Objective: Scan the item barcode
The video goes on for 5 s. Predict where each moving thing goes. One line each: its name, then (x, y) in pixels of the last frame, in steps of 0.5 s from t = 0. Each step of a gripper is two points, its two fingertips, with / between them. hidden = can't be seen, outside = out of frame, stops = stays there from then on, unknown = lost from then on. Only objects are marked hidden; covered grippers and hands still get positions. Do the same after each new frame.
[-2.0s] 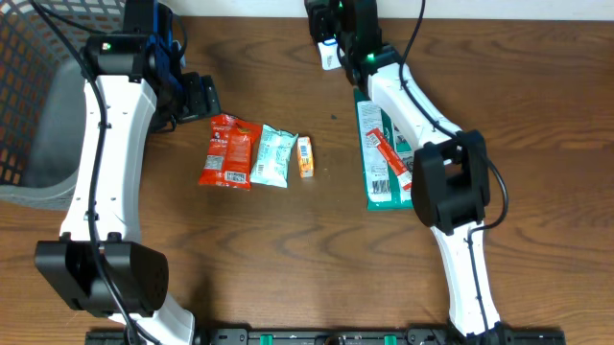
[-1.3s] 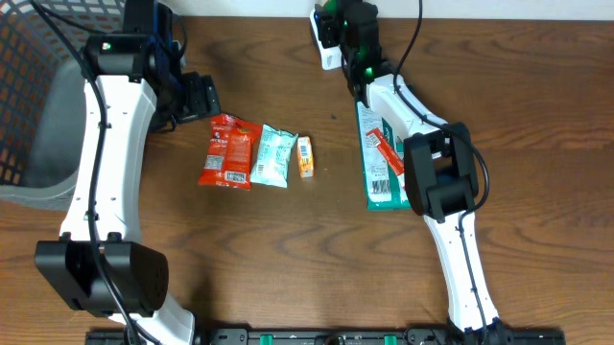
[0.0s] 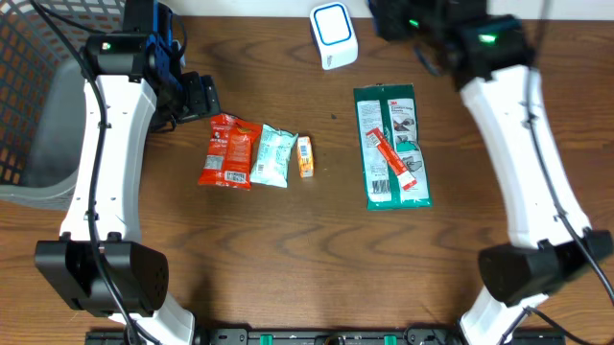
white jar with green lid: hidden (466, 85) (547, 125) (564, 158) (559, 180) (561, 178) (563, 177) hidden hidden (566, 174) (566, 174)
robot's right gripper: (374, 4)/outside (458, 80)/(490, 82) (547, 113)/(577, 126) (555, 146)/(577, 165) (551, 169)/(568, 191) (553, 166)/(571, 188) (548, 157)/(575, 194) (573, 106)/(612, 140) (438, 117)/(444, 116) (395, 138)/(396, 138) (392, 158)/(402, 153)

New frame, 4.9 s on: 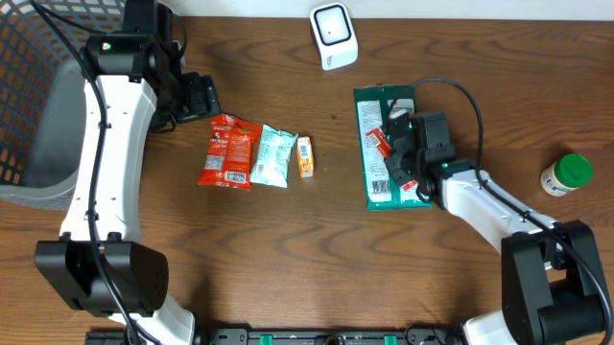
robot's right gripper: (392, 155)/(401, 151) (391, 162)/(403, 156) (387, 169)/(400, 162) (379, 157)/(403, 146) (374, 169)/(403, 151) (404, 161)/(418, 156) (394, 165)/(408, 159) (388, 166)/(404, 159) (388, 168)/(403, 160) (390, 168)/(401, 162) (395, 165)/(397, 164)

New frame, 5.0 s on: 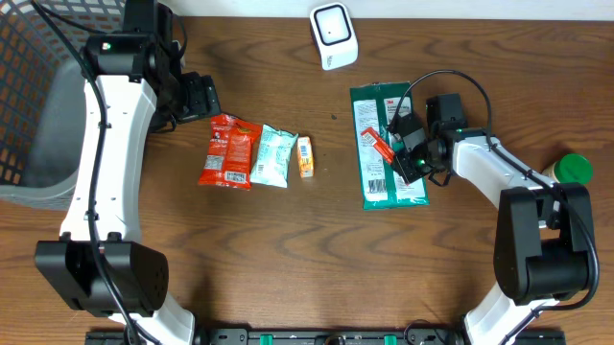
thin red stick sachet: (386, 155) (382, 137) (355, 152) (343, 164) (338, 171) stops
robot's right gripper: (395, 165)/(397, 164) (390, 151)/(390, 151) (361, 164)/(361, 164) (346, 173)/(346, 173) (332, 186)/(352, 181) (337, 170)/(348, 168) (339, 181)/(348, 180) (338, 178)/(350, 176) (339, 182)/(349, 181) (334, 184)/(344, 183) (333, 184)/(344, 182)

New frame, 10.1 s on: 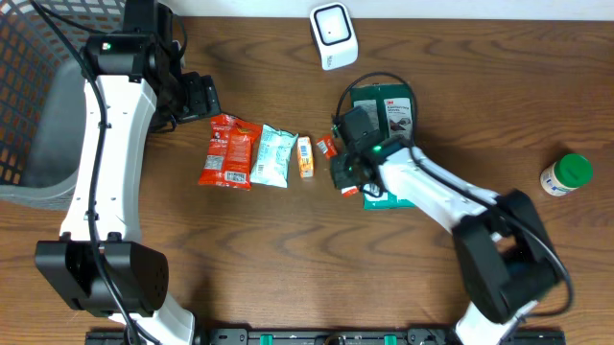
thin red stick sachet: (337, 166) (340, 168) (340, 168) (340, 168) (340, 168) (341, 167) (340, 167) (337, 164) (340, 146) (337, 134) (326, 127)
robot's left gripper: (167, 121)/(212, 110) (167, 121)/(212, 110) (167, 121)/(212, 110) (167, 121)/(212, 110) (167, 121)/(212, 110) (167, 121)/(212, 110) (167, 121)/(212, 110) (167, 121)/(212, 110) (167, 121)/(212, 110) (173, 116)/(217, 103) (268, 95)/(304, 87)
robot's right gripper: (344, 172)/(344, 172) (349, 165)/(358, 162) (337, 176)/(350, 173) (335, 173)/(350, 170) (335, 173)/(349, 170) (342, 171)/(354, 169) (334, 174)/(346, 171) (339, 170)/(339, 170) (346, 143)/(346, 143) (336, 143)/(336, 143) (320, 129)/(320, 129)

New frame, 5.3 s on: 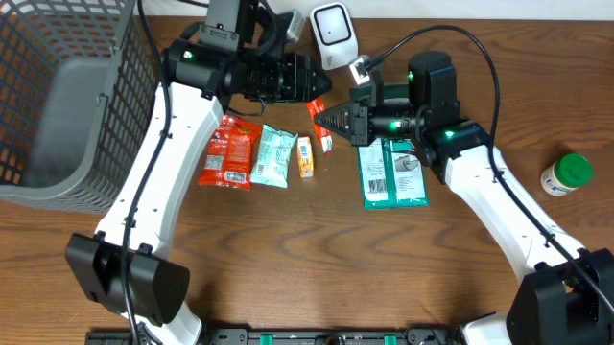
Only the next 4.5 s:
thin red stick sachet: (319, 122) (316, 116) (298, 118) (292, 129) (294, 134) (293, 134) (291, 132) (290, 131) stops
robot's left gripper: (308, 85)/(329, 84) (316, 82)/(318, 82) (287, 85)/(289, 85) (278, 103)/(280, 102) (280, 114)/(282, 113) (276, 113)/(278, 112) (275, 113)/(277, 111) (275, 112)/(277, 111) (273, 112)/(275, 110) (262, 101)/(299, 77)
robot's right gripper: (316, 118)/(316, 118) (313, 113)/(316, 111) (327, 123)/(340, 121) (331, 127)/(353, 117) (308, 147)/(331, 131) (301, 152)/(319, 139) (298, 151)/(311, 142) (300, 149)/(308, 143) (301, 147)/(301, 147) (300, 143)/(300, 143)

